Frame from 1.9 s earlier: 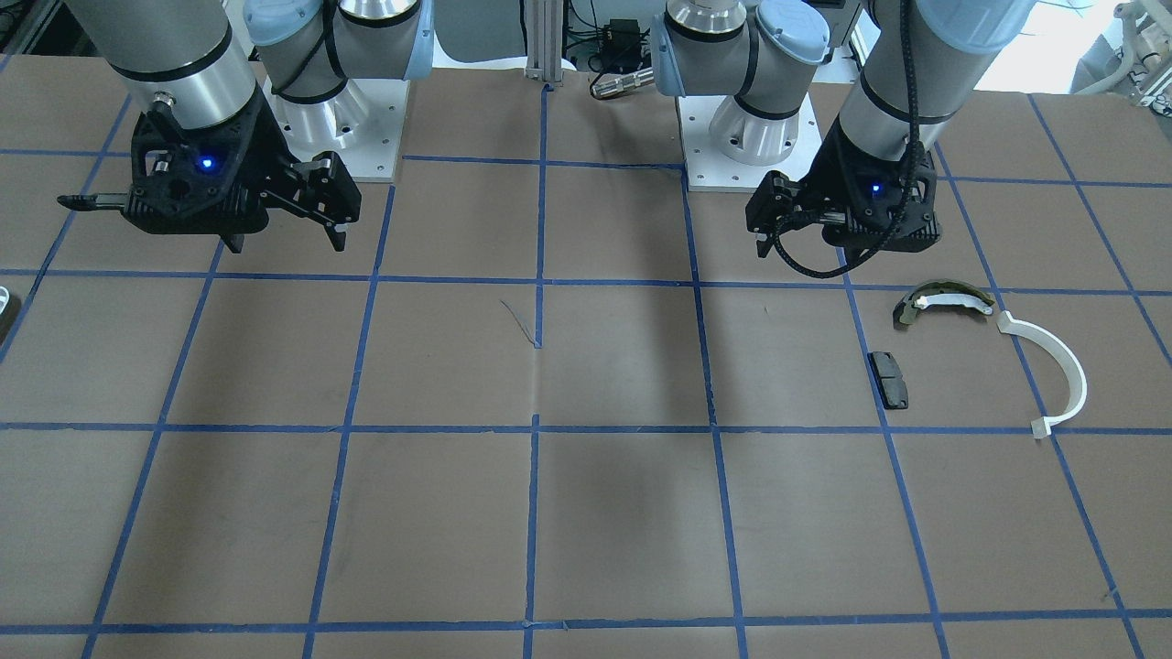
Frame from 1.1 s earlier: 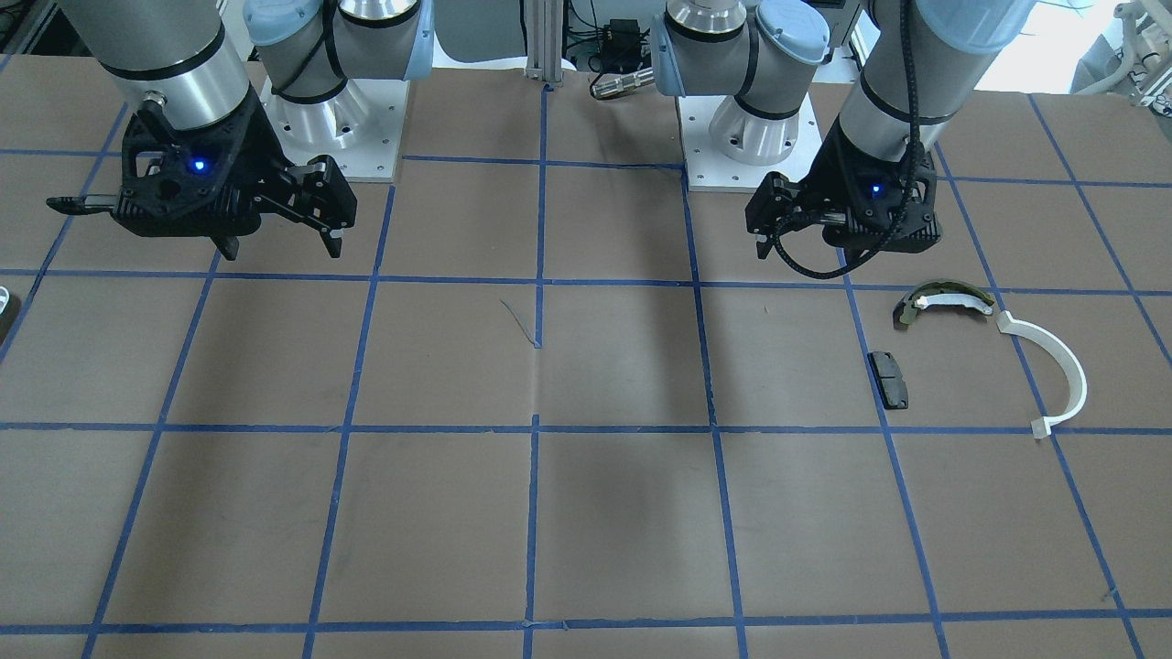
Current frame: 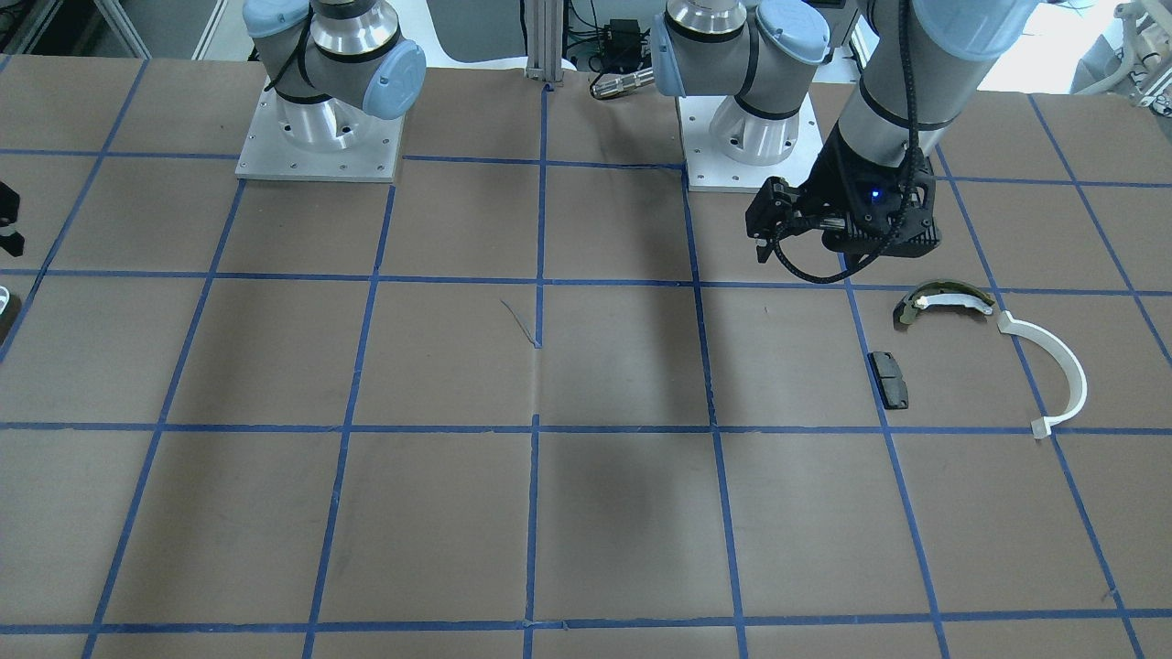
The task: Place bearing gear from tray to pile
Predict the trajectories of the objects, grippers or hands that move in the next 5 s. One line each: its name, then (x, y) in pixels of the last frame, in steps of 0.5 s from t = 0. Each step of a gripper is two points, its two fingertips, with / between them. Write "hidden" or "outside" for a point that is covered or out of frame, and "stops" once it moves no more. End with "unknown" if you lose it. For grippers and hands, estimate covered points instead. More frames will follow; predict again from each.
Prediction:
robot's right gripper: (13, 252)/outside outside outside outside outside outside outside outside outside (54, 450)/(32, 456) (336, 447)/(317, 450)

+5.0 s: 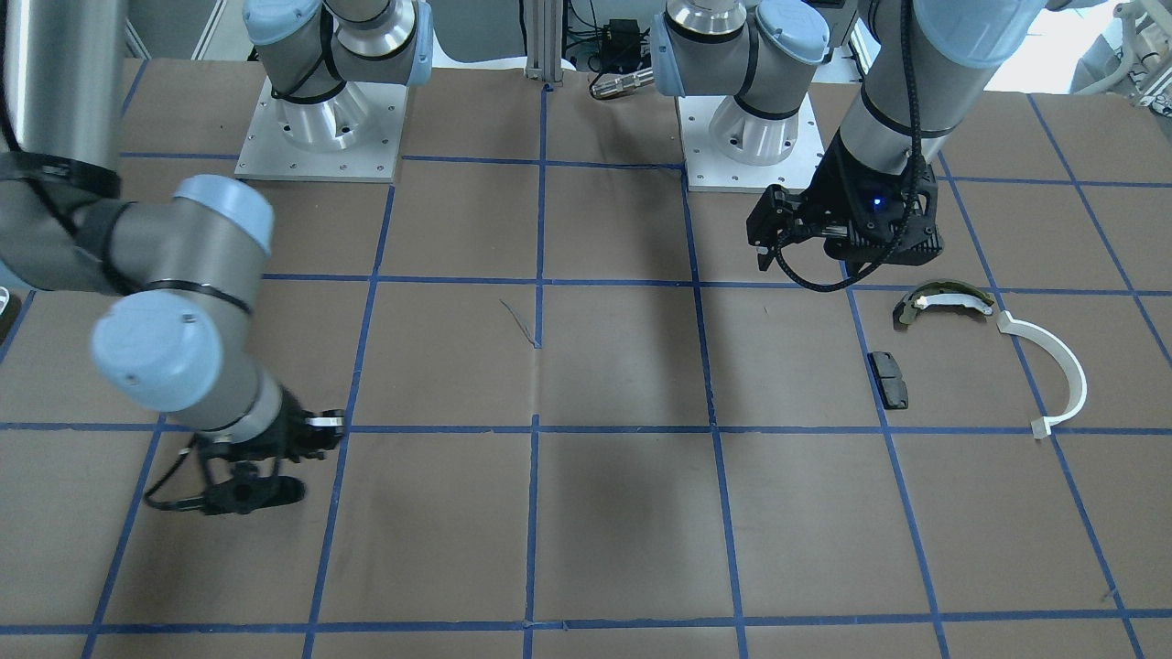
robot's left gripper: (842, 272)/(763, 266) (842, 275)/(763, 270) (840, 279)/(761, 274) (835, 287)/(759, 282) (787, 295)/(714, 288) (694, 322)/(625, 314) (642, 350)/(578, 340) (627, 380)/(565, 371) (616, 398)/(558, 389) (594, 393)/(563, 388) (592, 390)/(566, 385)
robot's right gripper: (316, 450)/(296, 453) (517, 400)/(499, 402) (585, 371)/(568, 372) (580, 381)/(538, 384) (448, 398)/(370, 407) (239, 380)/(151, 408) (54, 350)/outside outside outside outside outside

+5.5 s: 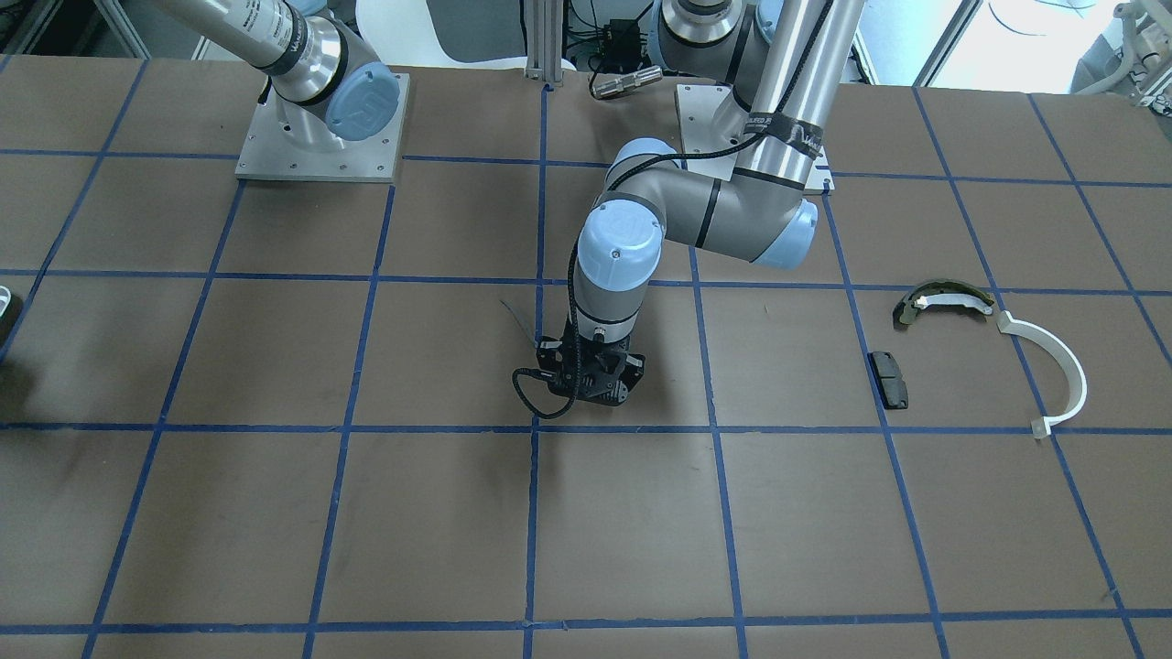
robot's left gripper: (592, 392)/(572, 388) (650, 417)/(628, 414) (790, 431)/(767, 432) (926, 417)/(906, 420) (961, 390)/(944, 391) (963, 384)/(946, 385) (948, 381)/(932, 382) (960, 376)/(926, 379) (1004, 384)/(947, 385) (955, 404)/(888, 399) (810, 396)/(738, 391)
robot's right gripper: outside outside outside outside (87, 371)/(65, 387) (292, 386)/(270, 397) (472, 381)/(451, 386) (569, 380)/(549, 381) (574, 381)/(540, 383) (492, 371)/(418, 377) (387, 314)/(296, 320)

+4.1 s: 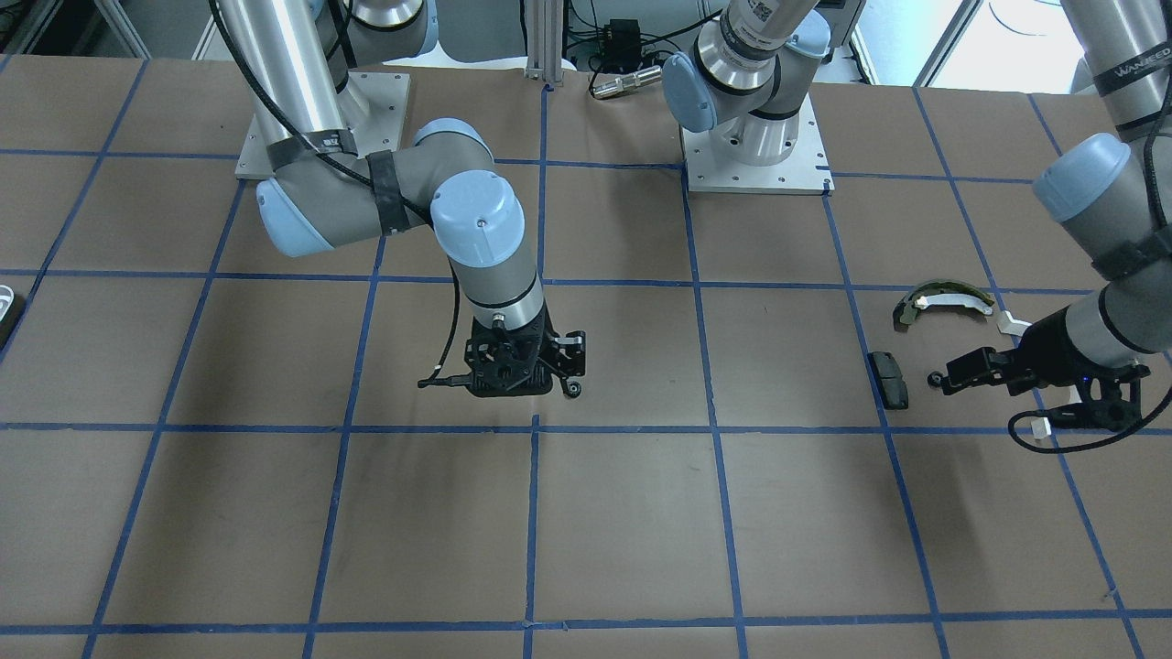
robot's left gripper: (1003, 389)/(943, 388) (926, 406)/(857, 401) (764, 391)/(692, 384) (651, 374)/(582, 363) (630, 373)/(567, 361) (622, 385)/(560, 373) (607, 393)/(550, 381) (584, 391)/(559, 385) (579, 390)/(563, 387) (616, 405)/(600, 402) (802, 448)/(784, 447)
robot's right gripper: (564, 383)/(519, 386) (462, 362)/(383, 368) (361, 289)/(267, 297) (328, 234)/(231, 243) (307, 239)/(208, 243) (295, 246)/(193, 248) stops

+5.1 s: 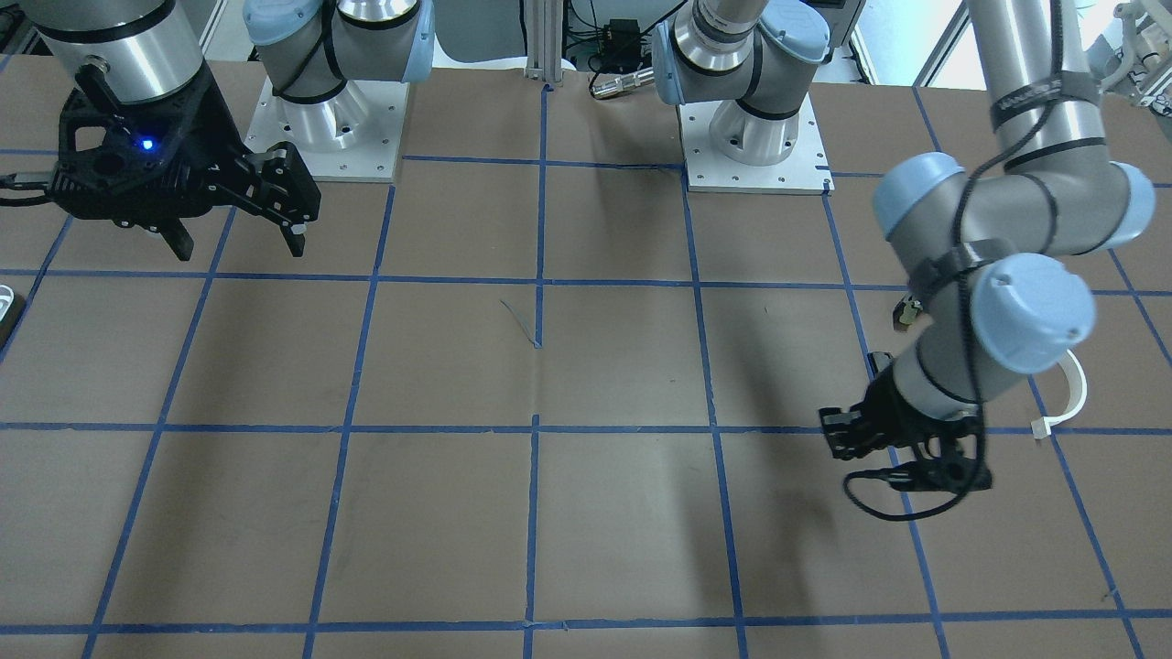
small black bearing gear: hidden hidden (975, 389) (967, 383) (956, 378) stops
robot's left gripper: (842, 449)/(824, 450) (974, 422)/(958, 423) (985, 392)/(971, 393) (976, 383)/(964, 384) (963, 377)/(951, 378) (965, 375)/(952, 377) (961, 373)/(947, 375) (992, 372)/(947, 377) (1027, 385)/(963, 385) (960, 363)/(879, 348) (877, 283)/(792, 263)

